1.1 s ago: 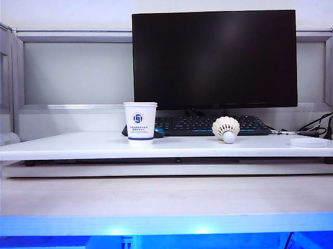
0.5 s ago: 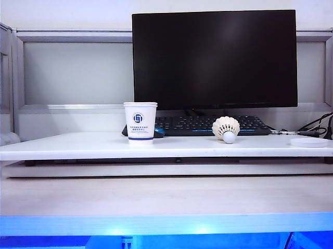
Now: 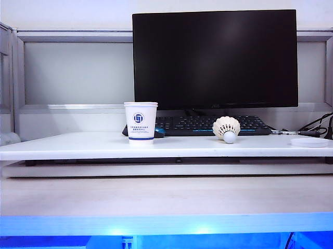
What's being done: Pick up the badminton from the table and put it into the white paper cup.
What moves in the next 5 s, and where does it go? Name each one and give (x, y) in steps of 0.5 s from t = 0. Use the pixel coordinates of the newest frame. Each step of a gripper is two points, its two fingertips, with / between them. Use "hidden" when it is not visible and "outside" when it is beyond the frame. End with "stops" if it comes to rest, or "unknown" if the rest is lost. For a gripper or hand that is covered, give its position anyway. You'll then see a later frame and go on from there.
white badminton shuttlecock: (226, 130) (226, 130) (226, 130) (226, 130) (224, 129) (221, 129) (224, 129) (222, 129) (217, 121) (202, 93) (171, 63)
robot's right gripper: outside outside (253, 50)/(285, 72) (213, 86)/(237, 105) (215, 102)/(241, 121) (204, 123)/(231, 141) (215, 133)/(227, 139) (215, 132)/(221, 136) (209, 126)/(215, 130) (195, 85)/(200, 90) (149, 49)/(153, 52)

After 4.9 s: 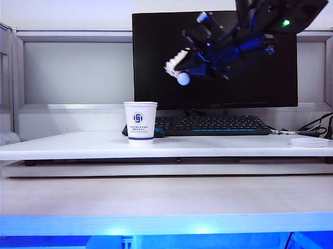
white badminton shuttlecock: (178, 66) (150, 55) (140, 78) (140, 109) (139, 114) stops
robot's right gripper: (173, 66)/(177, 70) (138, 45)/(143, 48) (130, 72)/(135, 74) (124, 57)/(145, 67) (183, 39)/(183, 40) (236, 68)/(237, 68) (273, 88)/(274, 88) outside outside outside outside

